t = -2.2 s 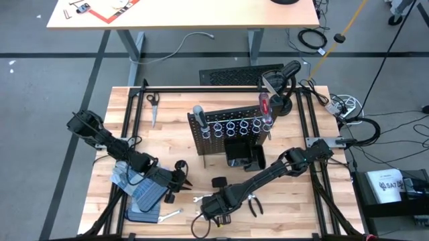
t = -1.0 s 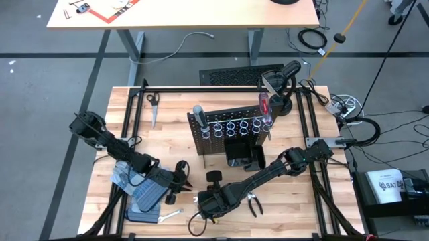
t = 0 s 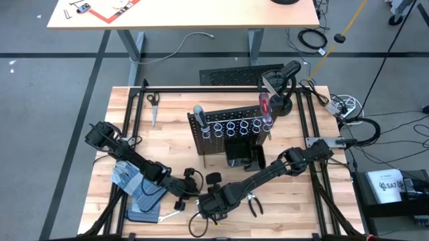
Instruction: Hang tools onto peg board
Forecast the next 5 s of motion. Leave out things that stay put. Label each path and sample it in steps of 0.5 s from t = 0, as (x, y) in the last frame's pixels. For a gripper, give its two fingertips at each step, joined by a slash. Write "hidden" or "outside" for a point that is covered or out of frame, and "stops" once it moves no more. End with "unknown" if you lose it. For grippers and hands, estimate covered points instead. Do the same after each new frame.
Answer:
robot's right gripper: (210, 196)/(210, 193) (211, 193)/(210, 190) (209, 194)/(207, 187) (209, 193)/(208, 190) (207, 192)/(207, 192) (203, 191)/(203, 191) stops

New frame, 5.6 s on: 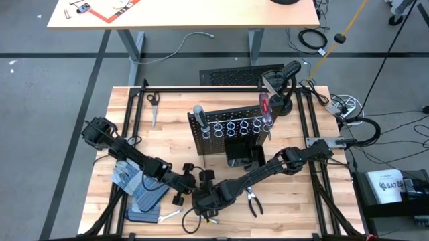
small silver wrench: hidden hidden hidden hidden (193, 186) (211, 172) (207, 166) (196, 160) (216, 124) (225, 133) (252, 122)
robot's left gripper: (194, 187)/(194, 187) (194, 187)/(194, 187) (194, 188)/(194, 188) (193, 182)/(193, 186) (194, 176)/(193, 180) (193, 171)/(193, 176) (196, 171)/(196, 176) (197, 171)/(197, 175) (196, 172)/(196, 177) stops
robot's right gripper: (201, 195)/(200, 189) (204, 193)/(203, 187) (204, 187)/(204, 186) (204, 185)/(204, 185) (194, 188)/(194, 188) (211, 169)/(211, 169) (218, 146)/(218, 146) (197, 156)/(197, 155) (223, 110)/(223, 110) (217, 131)/(217, 131) (257, 117)/(257, 117)

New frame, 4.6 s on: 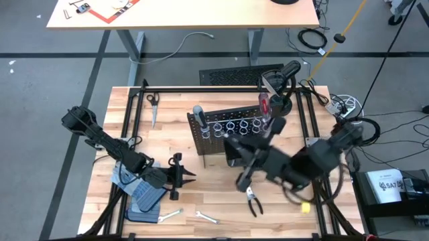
small silver wrench: (227, 137) (259, 118) (250, 114) (245, 112) (243, 116) (241, 116) (237, 161) (233, 163) stops
robot's left gripper: (196, 176)/(195, 180) (197, 173)/(196, 177) (197, 172)/(197, 177) (197, 172)/(197, 177) (197, 172)/(197, 177) (197, 172)/(197, 177) (197, 172)/(197, 177) (197, 172)/(197, 177) (197, 172)/(197, 177) (197, 172)/(197, 177) (194, 186)/(193, 190)
robot's right gripper: (224, 132)/(224, 132) (256, 117)/(256, 117) (244, 111)/(245, 111) (242, 111)/(242, 111) (240, 115)/(240, 114) (239, 115)/(240, 115) (238, 118)/(241, 115) (237, 133)/(241, 126) (247, 172)/(249, 162) (239, 192)/(241, 185) (225, 215)/(225, 208)

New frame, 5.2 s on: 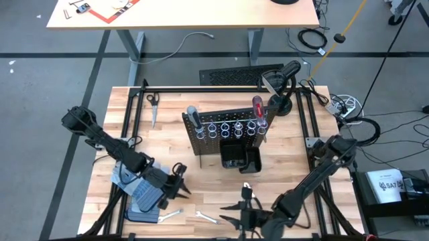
robot's left gripper: (190, 195)/(188, 199) (188, 207)/(183, 215) (189, 201)/(185, 209) (195, 209)/(190, 217) (200, 209)/(195, 217) (204, 200)/(201, 208) (206, 194)/(204, 202) stops

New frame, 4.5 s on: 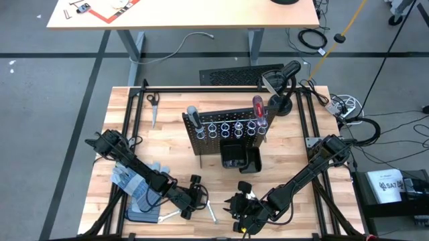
silver combination wrench: (211, 212) (211, 211) (212, 211) (212, 211) (212, 210) (212, 210) (212, 210) (213, 206) (215, 199) stops
robot's left gripper: (206, 194)/(203, 202) (206, 194)/(203, 202) (206, 193)/(204, 201) (206, 192)/(205, 200) (207, 189)/(205, 198) (207, 195)/(204, 204) (206, 201)/(203, 209) (212, 195)/(210, 203) (211, 182)/(210, 190) stops

